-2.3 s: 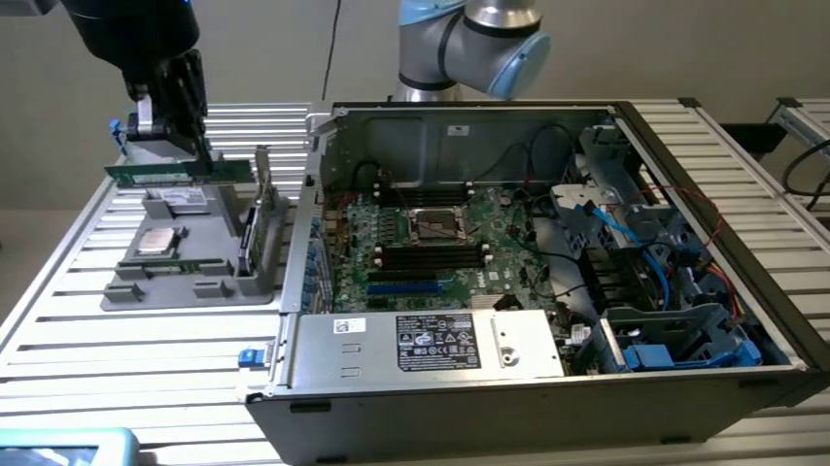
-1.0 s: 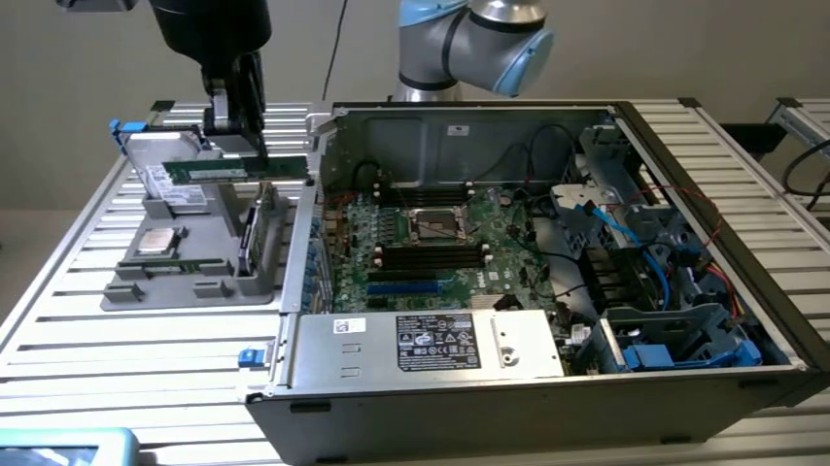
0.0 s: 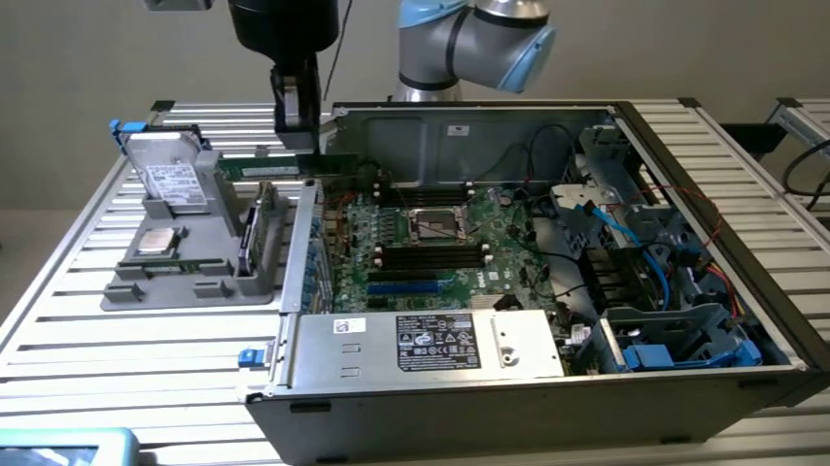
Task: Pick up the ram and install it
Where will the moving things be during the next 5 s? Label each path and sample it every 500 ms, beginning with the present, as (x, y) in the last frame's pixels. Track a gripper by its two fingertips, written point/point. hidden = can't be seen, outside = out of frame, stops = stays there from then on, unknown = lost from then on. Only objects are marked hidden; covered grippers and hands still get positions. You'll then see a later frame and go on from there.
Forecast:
green RAM stick: (288, 167) (312, 165) (336, 163) (360, 162) (383, 161) (397, 161) (406, 161) (415, 161) (424, 162) (431, 162) (431, 162)
gripper: (310, 163)/(310, 166) (333, 162)/(333, 164) (356, 160)/(357, 163) (380, 159)/(380, 161) (402, 157)/(402, 159) (421, 156)/(421, 158) (436, 154)/(437, 156) (444, 155)/(445, 157) (447, 157)/(447, 159) stops

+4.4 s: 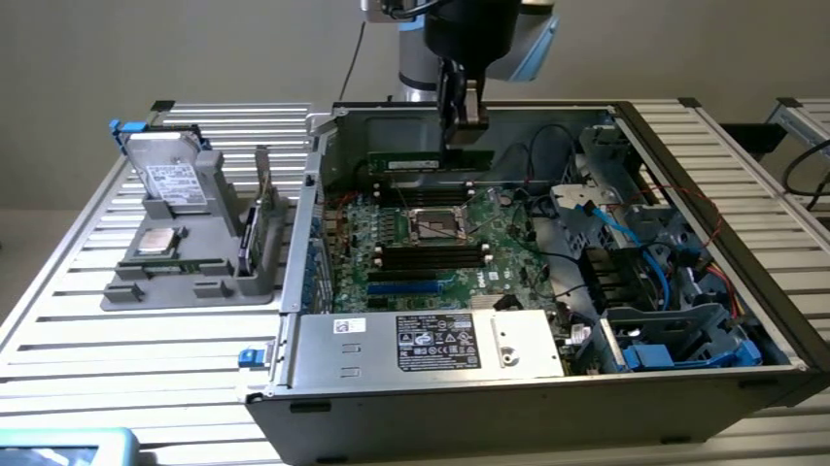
green RAM stick: (431, 162) (431, 162) (432, 163) (431, 162) (431, 162) (431, 167) (430, 172) (430, 178) (430, 184) (429, 190) (429, 202)
gripper: (449, 158)/(449, 161) (451, 160)/(451, 162) (451, 159)/(451, 161) (449, 159)/(449, 161) (447, 158)/(448, 160) (447, 162)/(448, 164) (447, 167)/(448, 169) (447, 174)/(447, 175) (446, 180)/(446, 182) (446, 187)/(446, 189) (447, 198)/(447, 200)

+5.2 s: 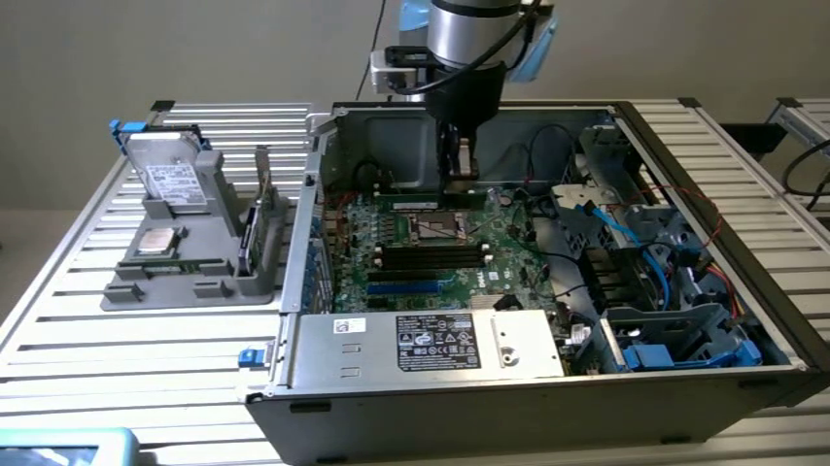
green RAM stick: (431, 205) (431, 209) (432, 214) (433, 219) (434, 224) (435, 229) (436, 233) (436, 237) (436, 242) stops
gripper: (447, 200)/(447, 202) (447, 206)/(447, 208) (448, 211)/(448, 213) (449, 216)/(450, 218) (450, 221)/(451, 223) (450, 225)/(451, 227) (451, 229)/(451, 231) (452, 234)/(453, 235) (452, 238)/(452, 240) stops

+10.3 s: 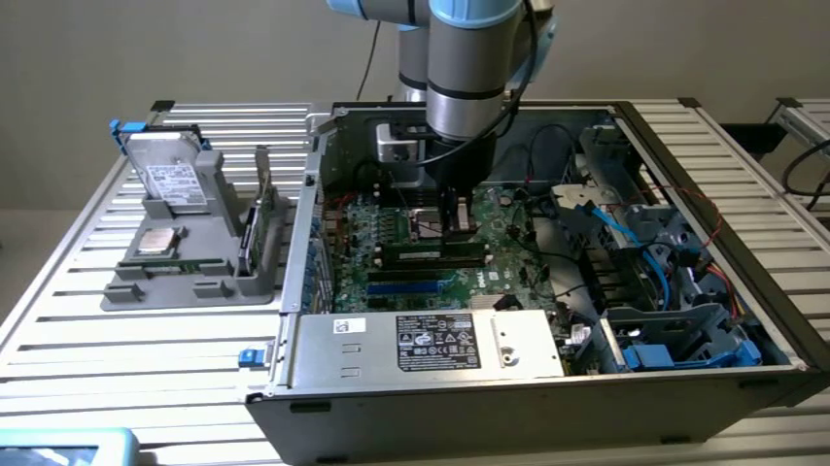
gripper: (448, 250)/(449, 251) (448, 250)/(448, 252) (448, 250)/(448, 252) (448, 249)/(449, 253) (448, 245)/(450, 254) (454, 240)/(456, 250) (462, 237)/(465, 246) (467, 236)/(470, 245) stops

